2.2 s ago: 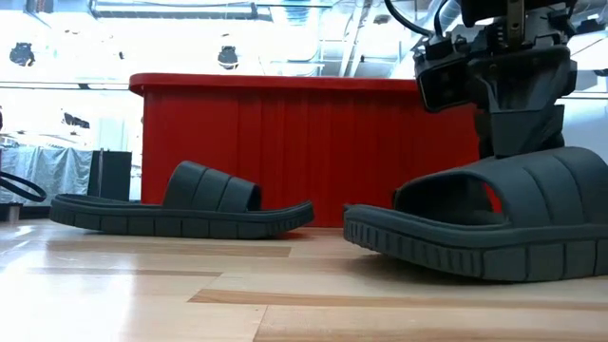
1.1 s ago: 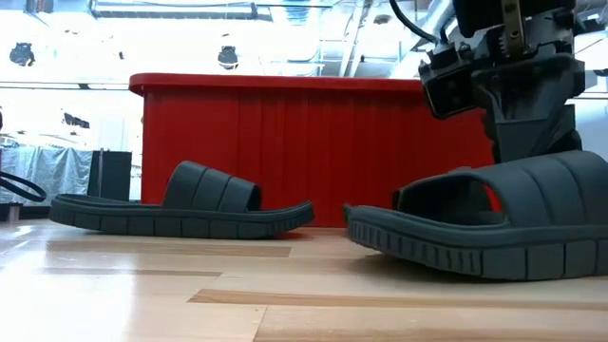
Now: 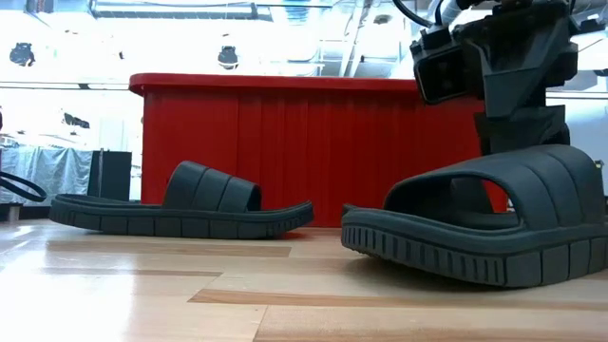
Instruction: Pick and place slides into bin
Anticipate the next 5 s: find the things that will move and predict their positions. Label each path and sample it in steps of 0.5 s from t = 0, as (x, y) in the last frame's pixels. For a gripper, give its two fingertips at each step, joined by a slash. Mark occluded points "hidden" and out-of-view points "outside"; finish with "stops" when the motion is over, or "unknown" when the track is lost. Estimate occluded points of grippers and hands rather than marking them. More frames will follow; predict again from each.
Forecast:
black slide sandal: (490, 221) (485, 222) (481, 222) (482, 215) (465, 173) (423, 77) (393, 13) (384, 3) (385, 0) stops
black slide sandal: (475, 213) (470, 213) (465, 214) (463, 214) stops
robot's right gripper: (483, 124)/(487, 165) (485, 134)/(489, 176) (464, 157)/(470, 200) (458, 171)/(458, 172) (458, 110)/(458, 110) (394, 4)/(394, 4) outside outside outside outside outside

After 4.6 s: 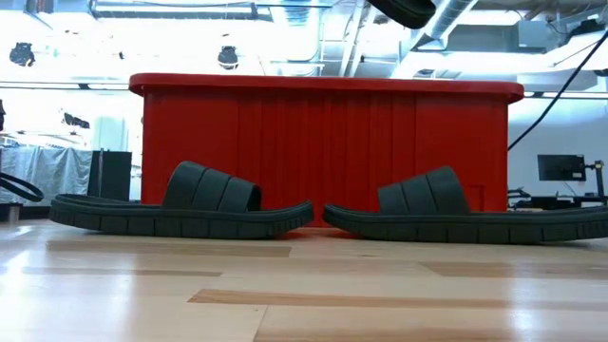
black slide sandal: (389, 0) (388, 0) (384, 1) (381, 2) (342, 12) (309, 44) (293, 76) hidden hidden hidden hidden
robot's left gripper: outside outside outside outside outside (278, 11)/(278, 10) (275, 65)/(275, 64) (266, 79)/(265, 78) (268, 88)/(267, 87) (272, 91)/(271, 90) (274, 96)/(273, 95)
robot's right gripper: outside outside outside outside outside outside outside (429, 10)/(437, 22) (422, 28)/(432, 38) (419, 39)/(430, 48) (419, 39)/(429, 48)

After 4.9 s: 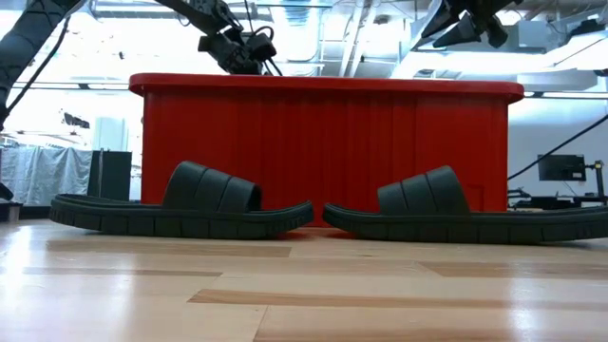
robot's left gripper: (274, 93)/(273, 92) (277, 111)/(277, 110) (272, 112)/(271, 112) (270, 107)/(269, 106) (272, 110)/(271, 109) (275, 122)/(274, 122) (276, 126)/(274, 125) (280, 125)/(277, 125) (280, 127)/(277, 127) (279, 135)/(276, 135) (287, 140)/(283, 142)

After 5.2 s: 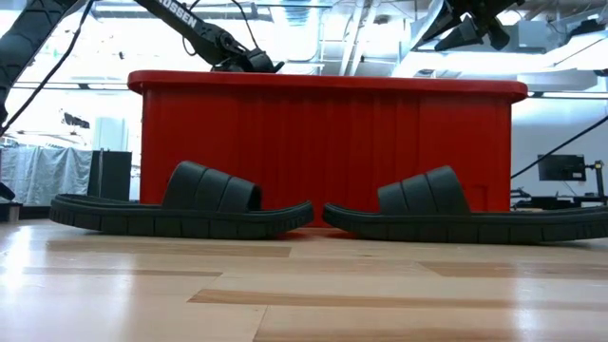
robot's left gripper: (286, 141)/(283, 143) (286, 141)/(282, 144) (286, 140)/(282, 144) (288, 139)/(284, 143) (287, 120)/(284, 124) (253, 49)/(256, 48) (207, 31)/(203, 19) (194, 10)/outside (157, 52)/(147, 38) (99, 93)/(64, 84) (101, 111)/(59, 115)
robot's right gripper: (420, 42)/(431, 51) (421, 44)/(432, 52) (421, 45)/(432, 53) (421, 45)/(432, 53) (420, 43)/(431, 51) (416, 33)/(425, 41) (414, 17)/(420, 27) outside/(421, 2) outside outside outside

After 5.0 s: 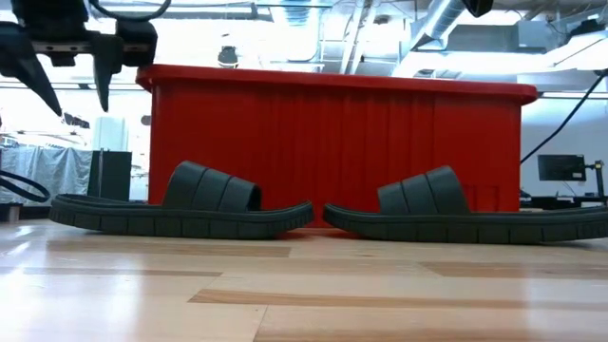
black slide sandal: (184, 209) (184, 209) (184, 209) (184, 209) (184, 209) (184, 209) (184, 207) (192, 197) (199, 144) (242, 92) (286, 41)
black slide sandal: (460, 214) (460, 214) (460, 214) (460, 214) (460, 214) (460, 214) (460, 214) (464, 214) (479, 214) stops
robot's left gripper: (101, 111)/(59, 115) (110, 123)/(72, 130) (124, 95)/(92, 107) (81, 106)/(40, 116) (68, 132)/(20, 139) (73, 185)/(28, 192) (85, 217)/(45, 228) (78, 206)/(72, 207) (30, 95)/(24, 95) outside outside

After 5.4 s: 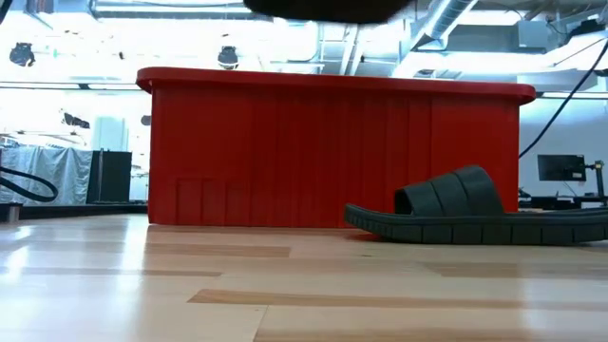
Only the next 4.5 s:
black slide sandal: (321, 0) hidden hidden hidden hidden hidden hidden (343, 35) (361, 76) hidden
robot's right gripper: outside outside outside outside outside outside outside (367, 16)/(367, 16) (376, 63)/(376, 63) (355, 94)/(355, 94)

